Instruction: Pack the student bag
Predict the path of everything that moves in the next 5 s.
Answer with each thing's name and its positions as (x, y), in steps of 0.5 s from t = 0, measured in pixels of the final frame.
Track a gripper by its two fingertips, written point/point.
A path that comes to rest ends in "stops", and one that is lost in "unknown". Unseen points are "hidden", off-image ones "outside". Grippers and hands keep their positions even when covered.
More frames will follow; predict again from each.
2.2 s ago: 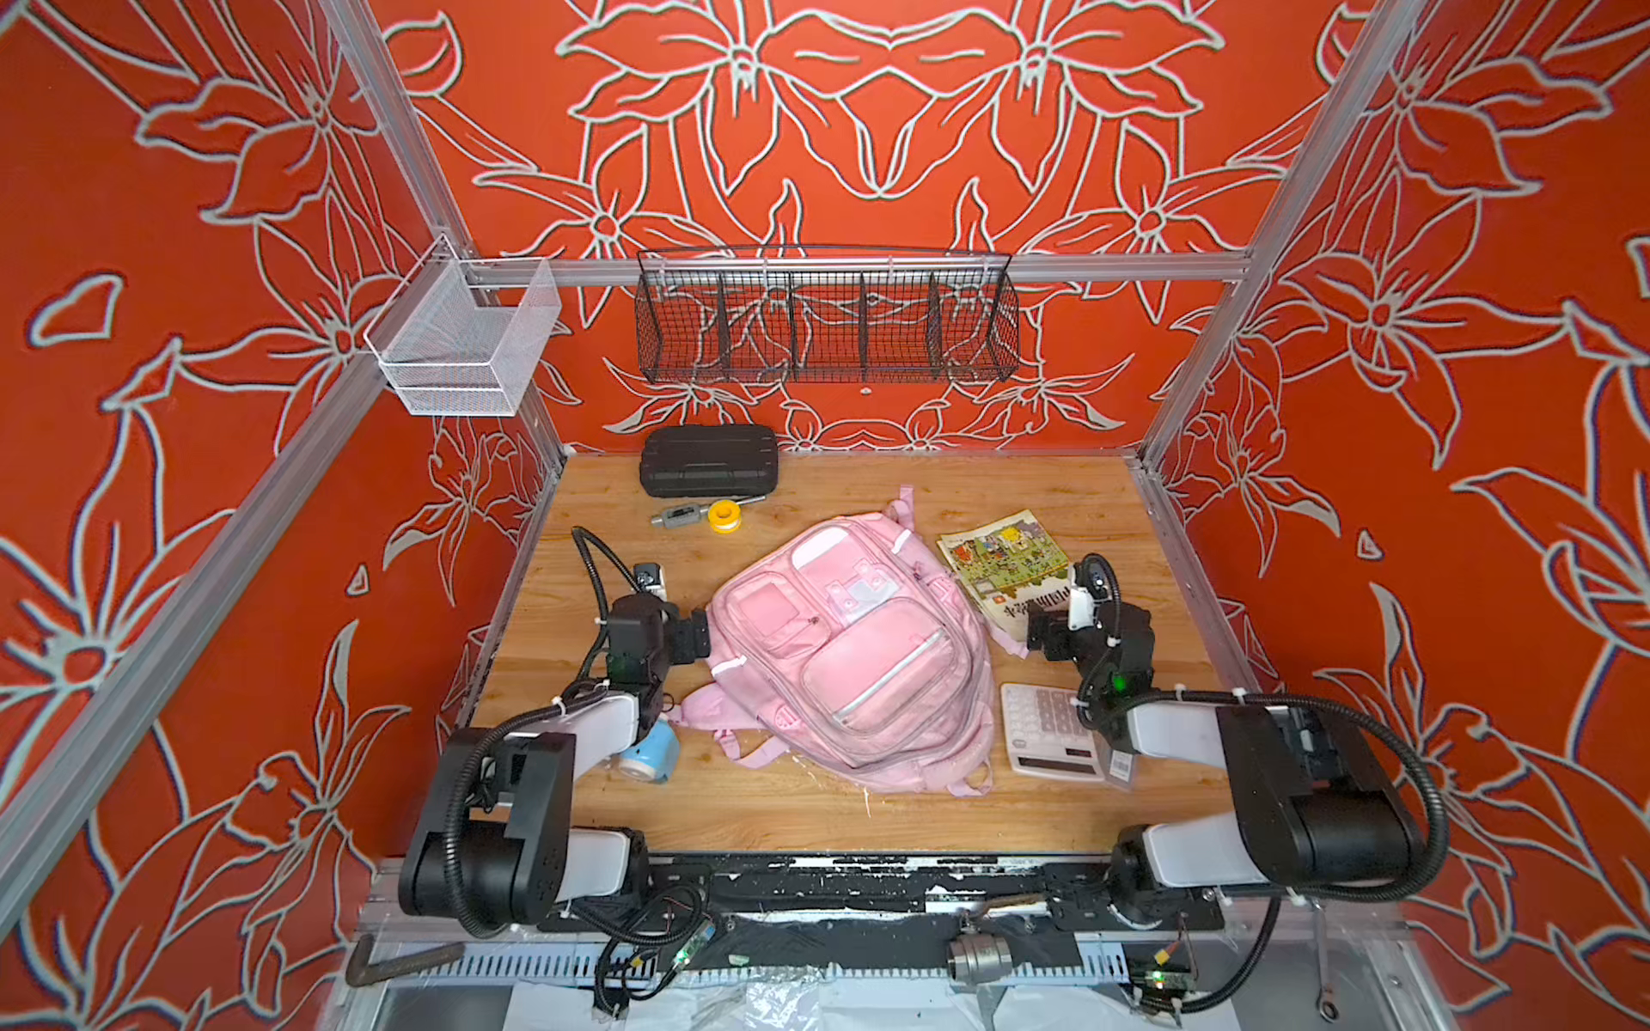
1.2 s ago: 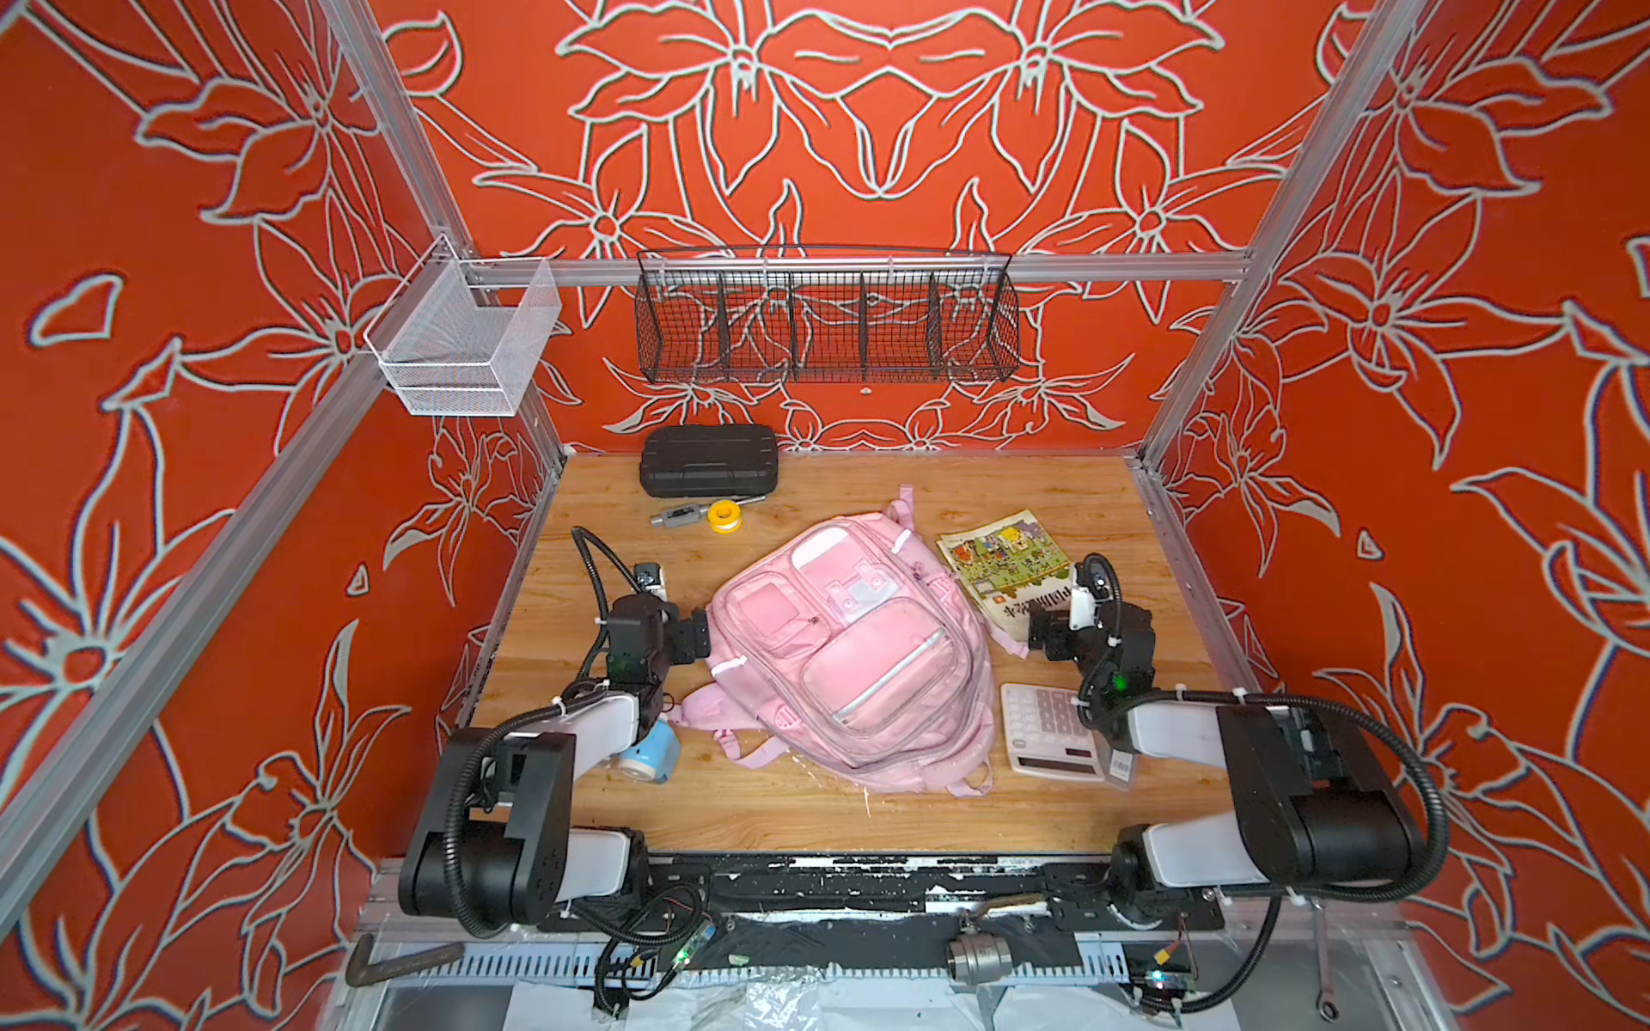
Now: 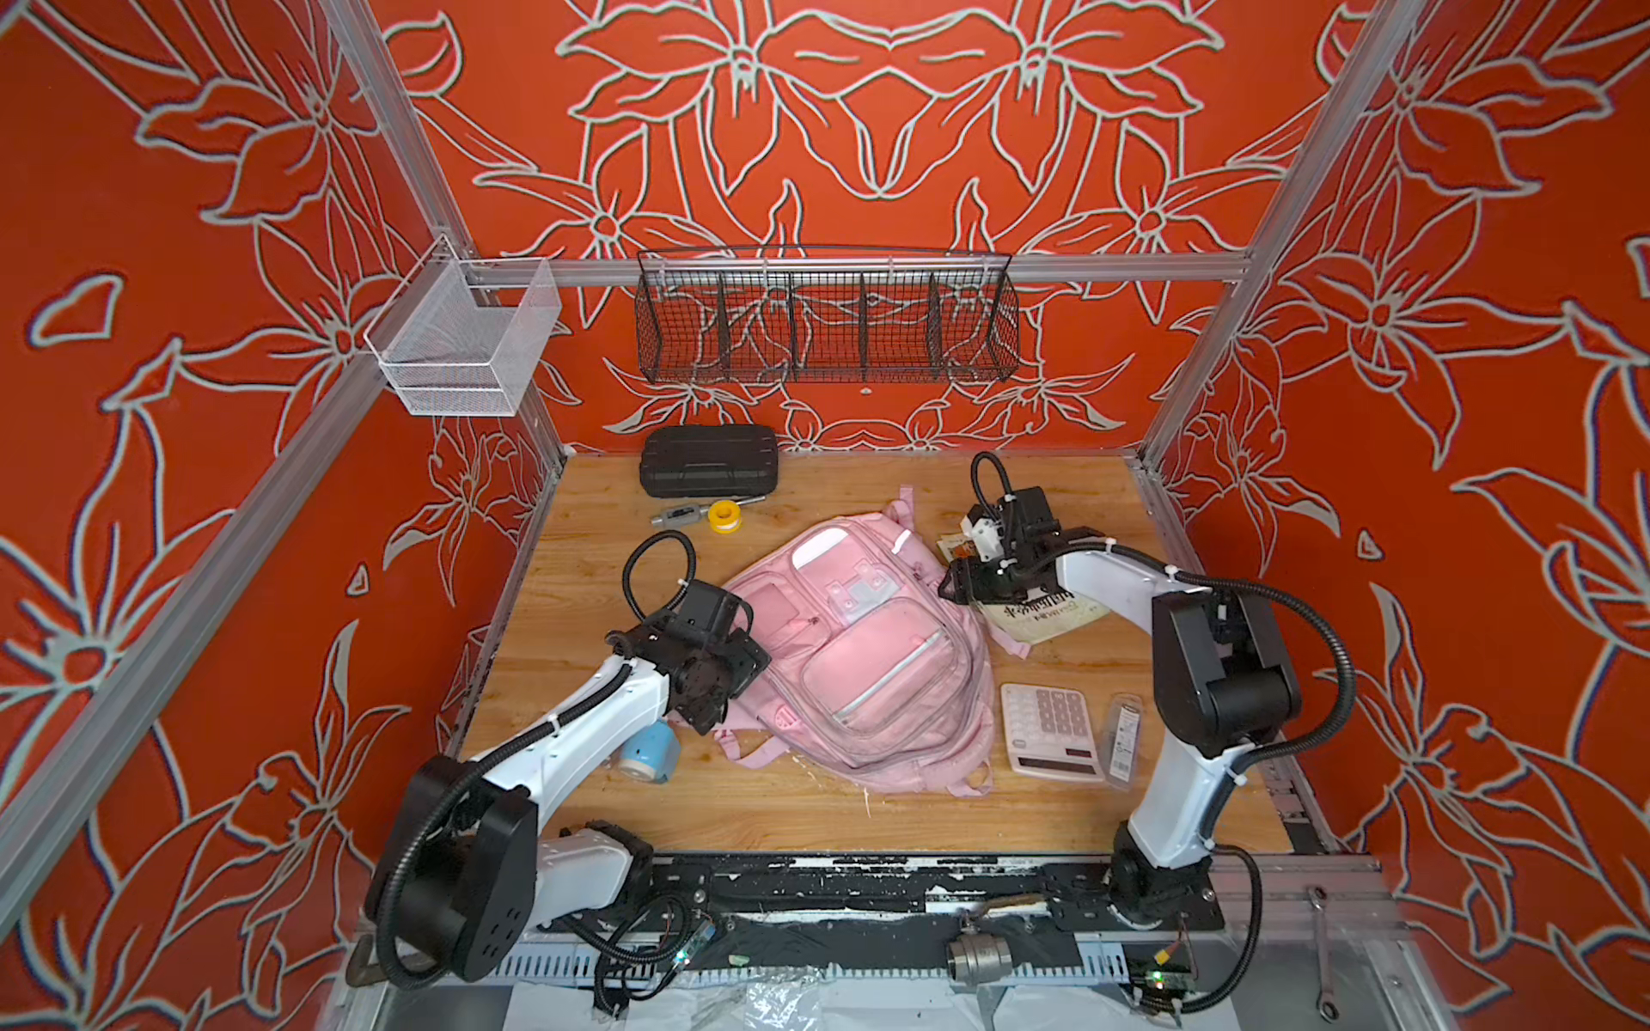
pink backpack: (851, 647) (851, 638) (839, 636) (828, 639) (828, 639) (826, 631) (823, 621) stops
robot's left gripper: (719, 709)/(759, 665) (752, 671)/(754, 669) (740, 582)/(776, 561) (829, 593)/(887, 590) (862, 618)/(906, 624) (881, 630)/(883, 630) (857, 578)/(859, 578) (853, 572)/(855, 573) stops
robot's right gripper: (936, 588)/(967, 588) (937, 596)/(943, 597) (934, 623)/(936, 624) (925, 611)/(958, 624) (993, 597)/(1032, 606) (987, 603)/(1017, 603) (959, 616)/(979, 602) (930, 620)/(942, 603) (925, 609)/(932, 599) (929, 609)/(931, 607) (916, 633)/(917, 632)

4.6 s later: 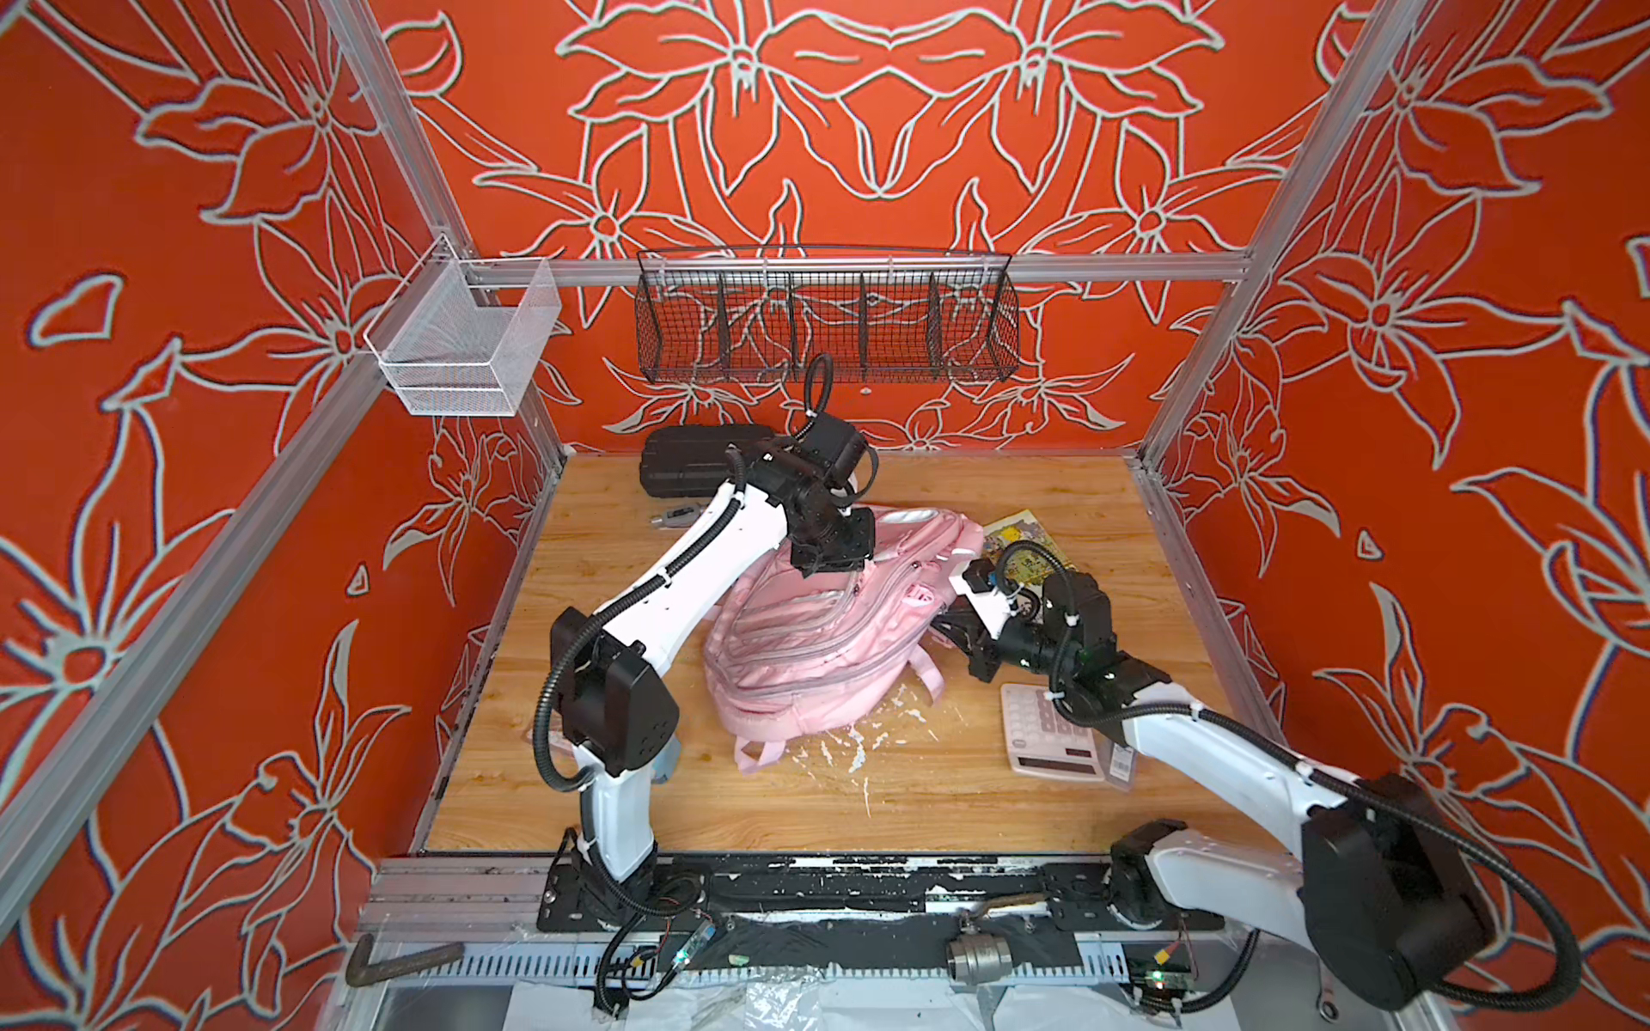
robot's left gripper: (859, 564)/(860, 564) (856, 554)/(858, 554) (856, 554)/(857, 553) (870, 573)/(872, 572) (867, 542)/(868, 542) (875, 533)/(879, 529) (830, 550)/(872, 555) (853, 612)/(883, 643) (870, 626)/(871, 627) (886, 610)/(887, 611) (887, 596)/(888, 596)
robot's right gripper: (926, 620)/(927, 618) (911, 640)/(912, 639) (909, 634)/(910, 632) (938, 591)/(939, 590) (932, 618)/(933, 617) (907, 647)/(908, 645) (934, 628)/(935, 626) (941, 631)/(942, 630) (943, 634)/(943, 632) (960, 577)/(961, 576) (949, 608)/(950, 606)

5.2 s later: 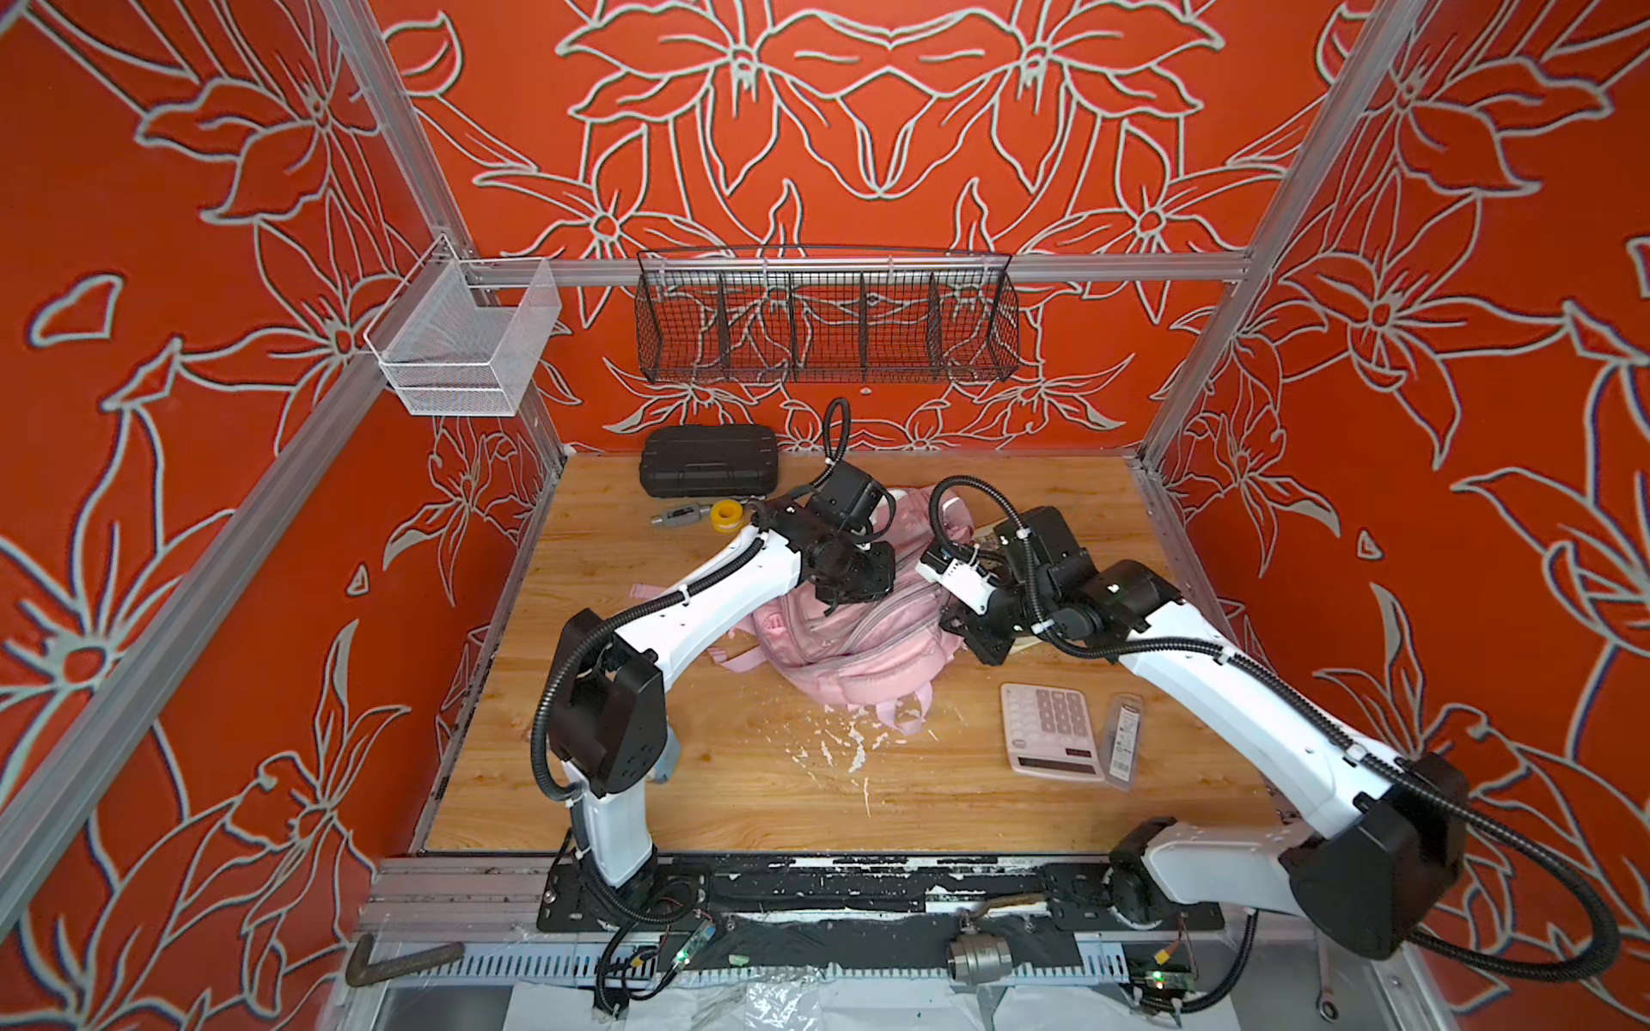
robot's left gripper: (882, 589)/(883, 589) (874, 578)/(874, 578) (865, 571)/(866, 571) stops

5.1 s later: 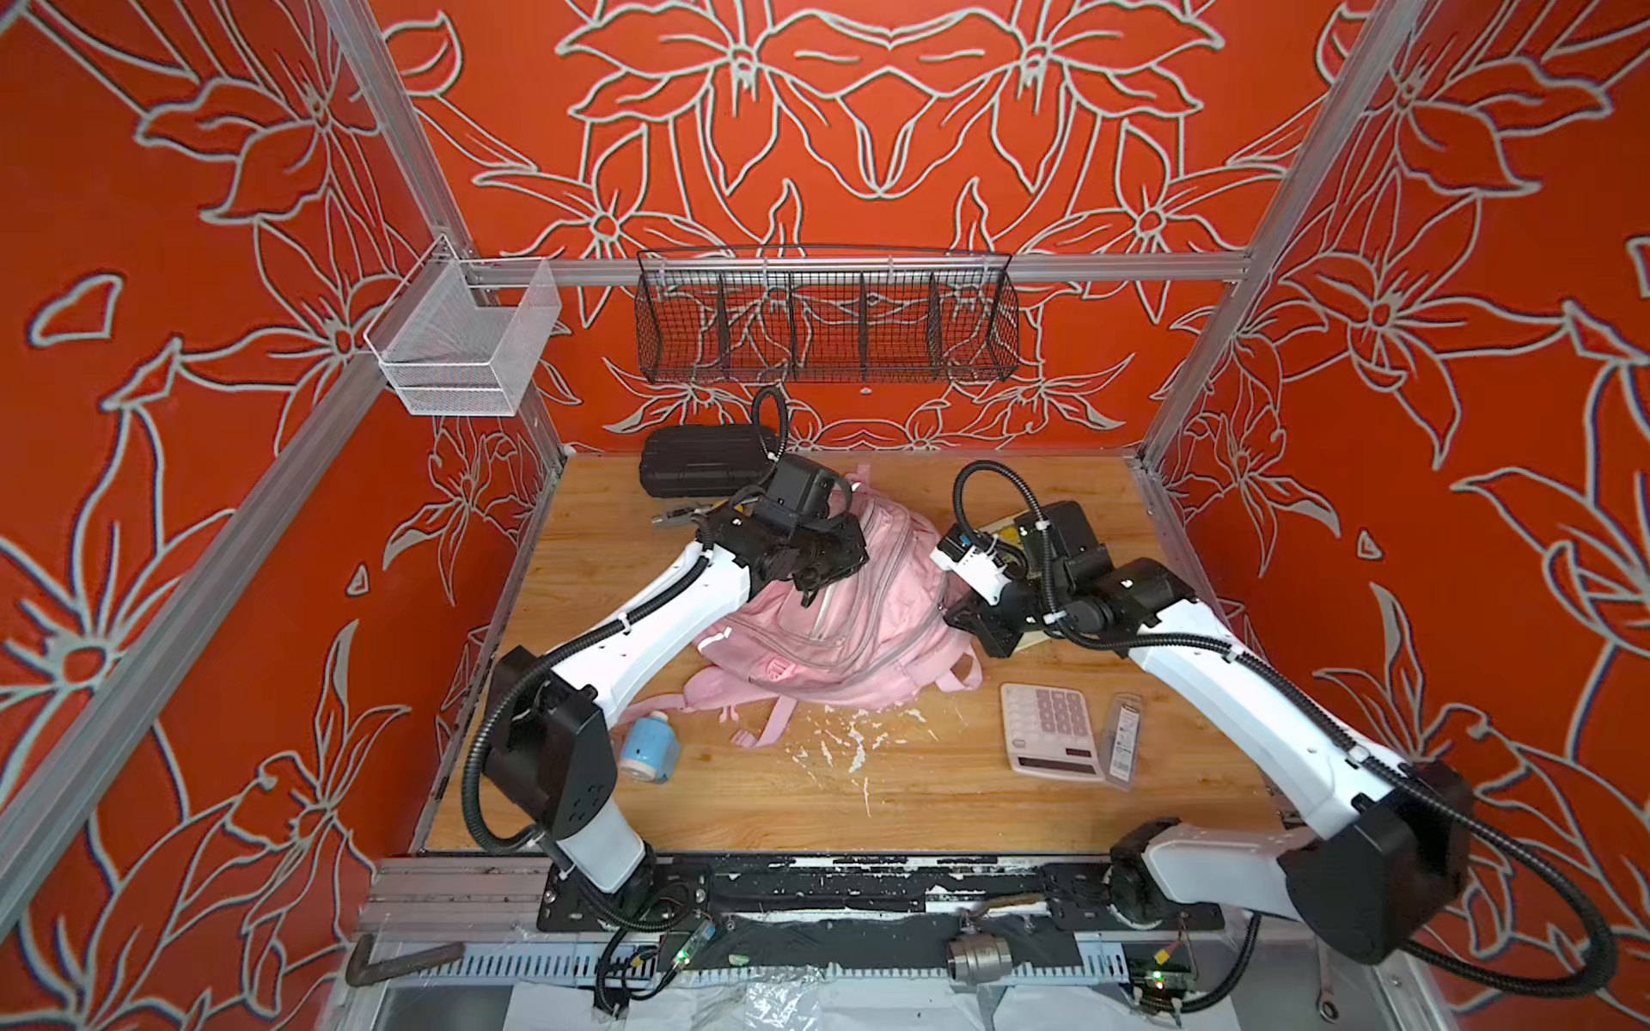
pink backpack: (838, 603) (838, 590) (844, 580) (852, 576) (856, 575) (855, 581) (854, 582) (856, 569) (856, 565) (862, 556) (875, 543)
robot's left gripper: (863, 556)/(863, 555) (871, 535)/(872, 534) (836, 536)/(874, 530) (851, 589)/(895, 610) (868, 602)/(876, 607) (872, 608)/(874, 609) (888, 582)/(889, 582) (893, 554)/(894, 553) (888, 547)/(890, 546) (888, 538)/(889, 537) (885, 524)/(886, 523)
robot's right gripper: (943, 619)/(944, 617) (919, 632)/(920, 631) (947, 606)/(948, 604) (956, 596)/(957, 594) (957, 594)/(958, 592) (964, 566)/(965, 564) (971, 554)/(972, 552) (949, 579)/(950, 577) (938, 587)/(940, 585) (942, 592)/(943, 589) (959, 571)/(960, 569)

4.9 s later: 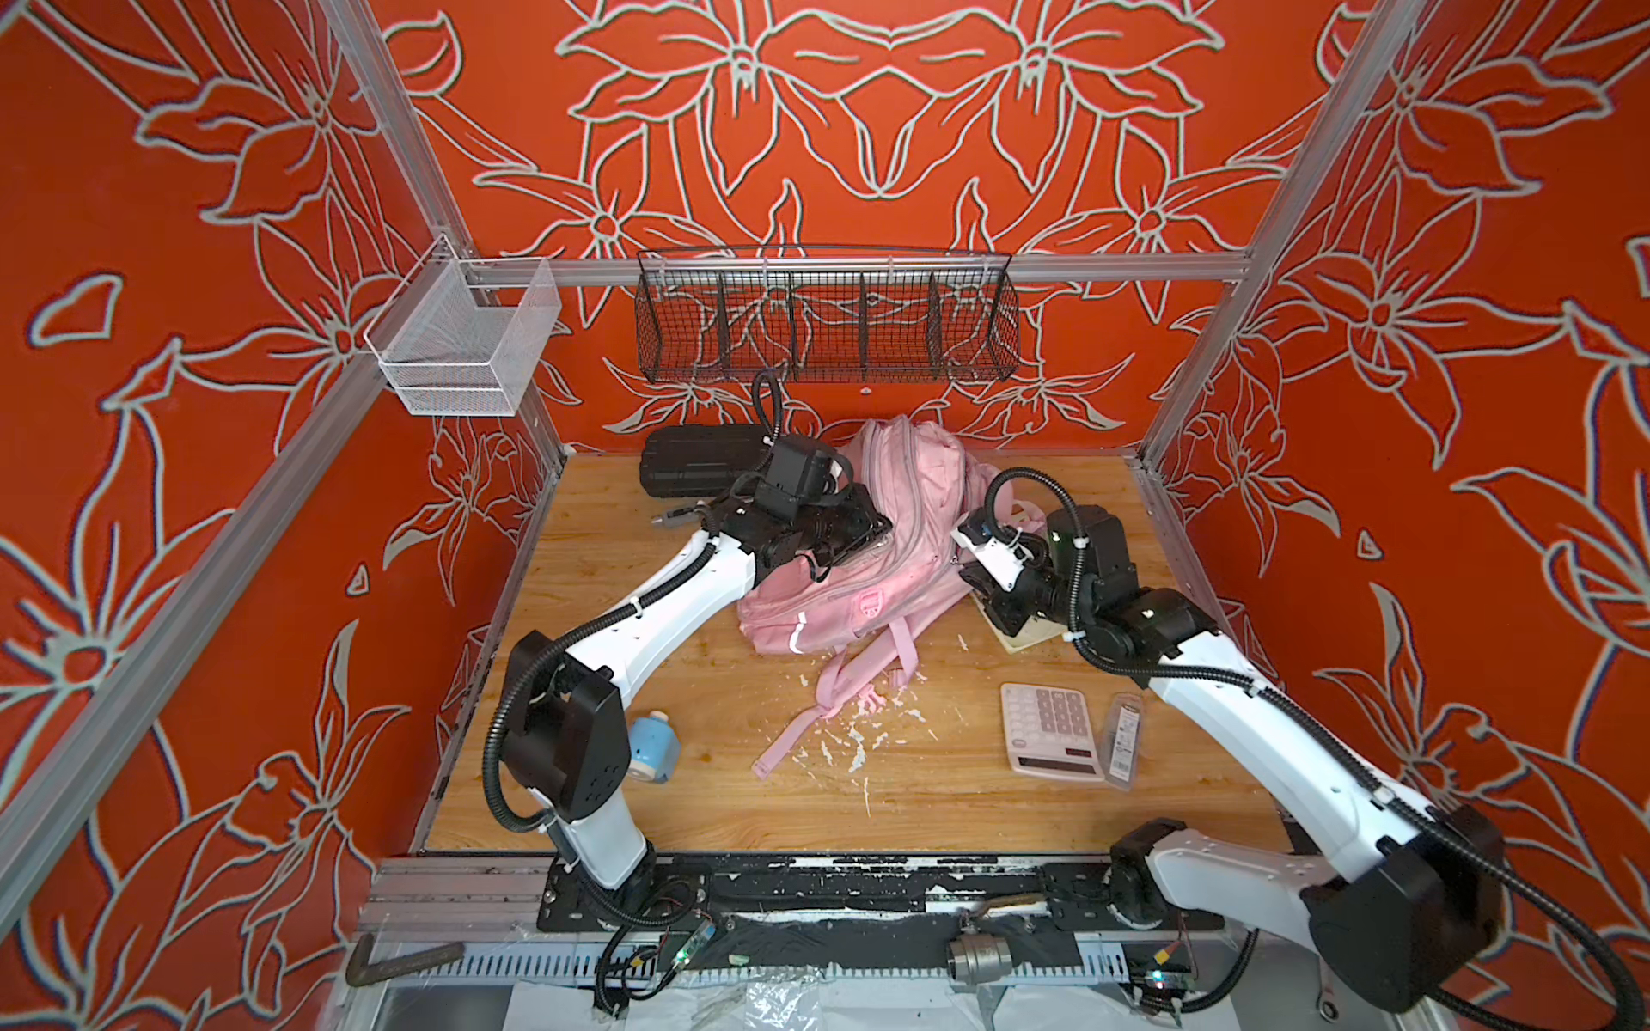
robot's left gripper: (885, 524)/(886, 523) (890, 522)/(892, 521) (890, 532)/(892, 532) (880, 530)/(914, 531) (899, 595)/(928, 615) (916, 608)/(916, 608) (910, 577)/(940, 591) (907, 558)/(947, 561) (921, 544)/(922, 544) (919, 505)/(920, 504) (922, 490)/(923, 489)
robot's right gripper: (958, 572)/(960, 570) (976, 556)/(978, 554) (968, 563)/(970, 562) (966, 579)/(967, 577) (966, 580)/(967, 579) (979, 569)/(980, 568) (981, 563)/(982, 561) (979, 565)/(981, 564) (955, 588)/(956, 586) (915, 605)/(916, 603) (875, 623)/(876, 621)

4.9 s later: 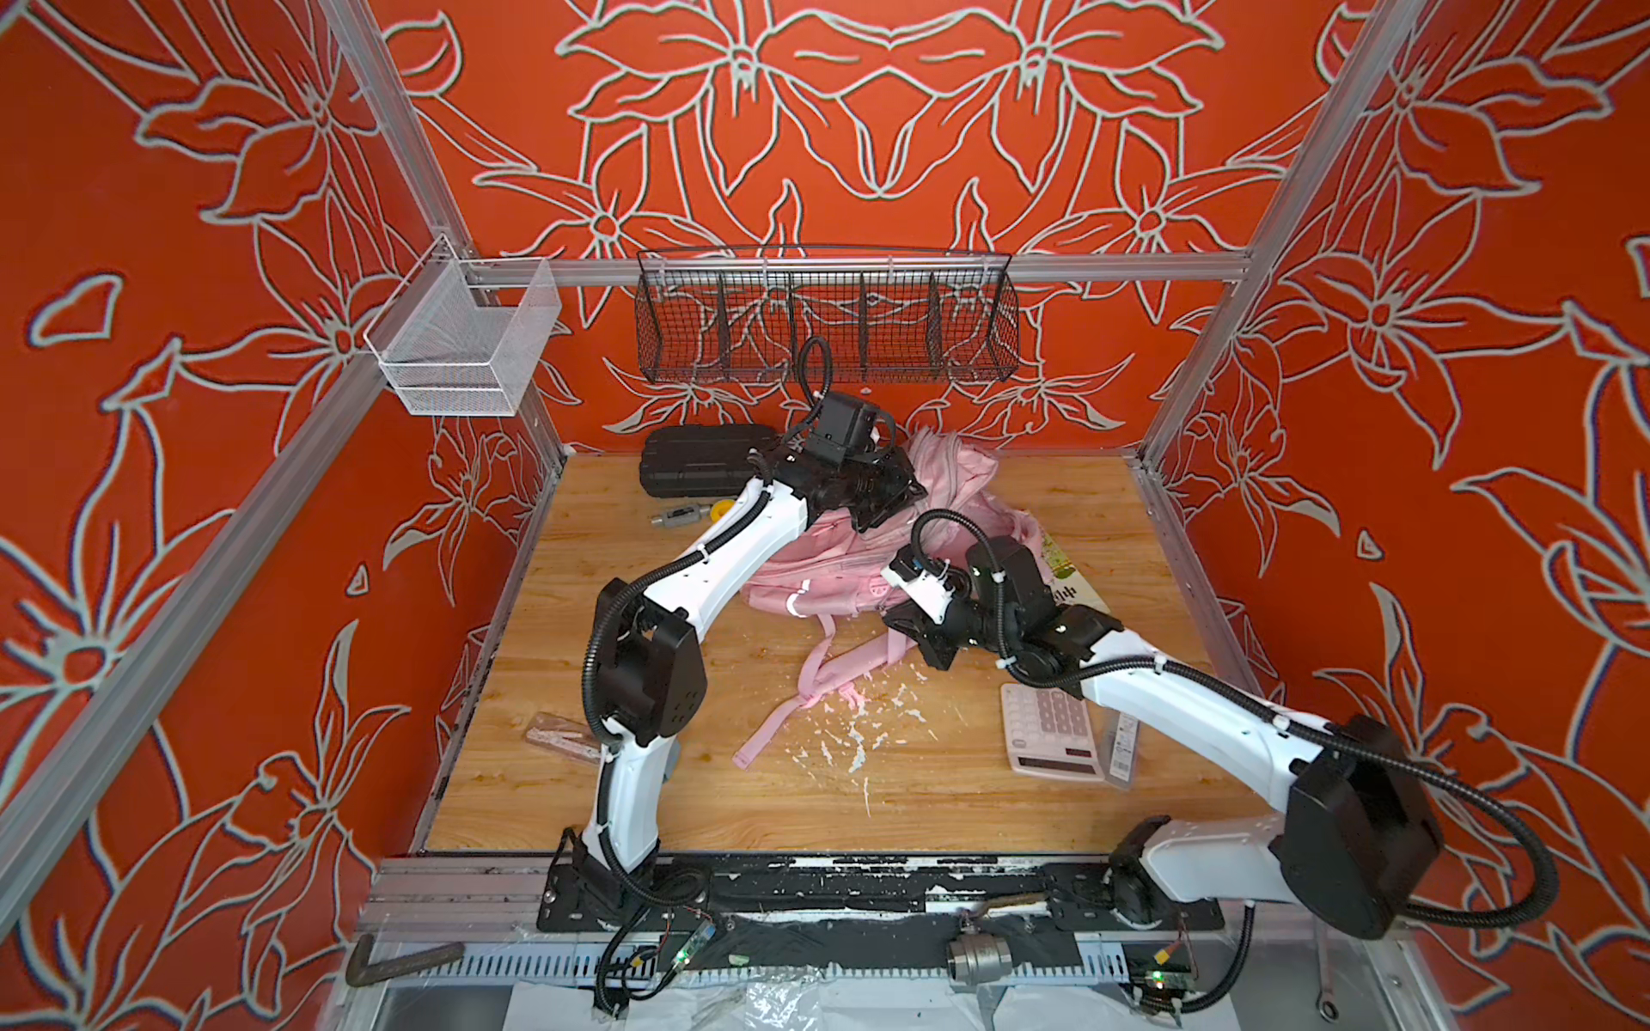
pink backpack: (879, 536) (882, 536) (837, 571) (821, 598) (819, 600) (812, 594) (803, 595) (796, 597) (794, 598) (797, 604) (802, 613)
illustrated green and yellow book: (1021, 577) (1021, 577) (1021, 577) (1021, 577) (1021, 577) (1017, 581) (1000, 584) (989, 583) (987, 581) (986, 559) (985, 531)
yellow tape roll: (725, 515) (725, 515) hidden (691, 526) (693, 528) (693, 528) (693, 528) (693, 528) (693, 528) hidden hidden
robot's left gripper: (922, 491)/(923, 490) (922, 483)/(923, 482) (851, 528)/(852, 528) (832, 576)/(833, 575) (872, 588)/(914, 586) (946, 591)/(982, 579) (958, 596)/(987, 583) (963, 605)/(978, 597) (964, 606)/(980, 597) (951, 501)/(1001, 508) (848, 480)/(887, 522)
robot's right gripper: (880, 621)/(880, 619) (858, 623)/(860, 621) (892, 620)/(913, 591) (1027, 549)/(1063, 547) (1062, 549)/(1097, 555) (1057, 577)/(1085, 587) (1048, 592)/(1064, 601) (1039, 579)/(1044, 584) (1035, 588)/(1036, 588) (1055, 515)/(1056, 515) (1043, 539)/(1043, 538)

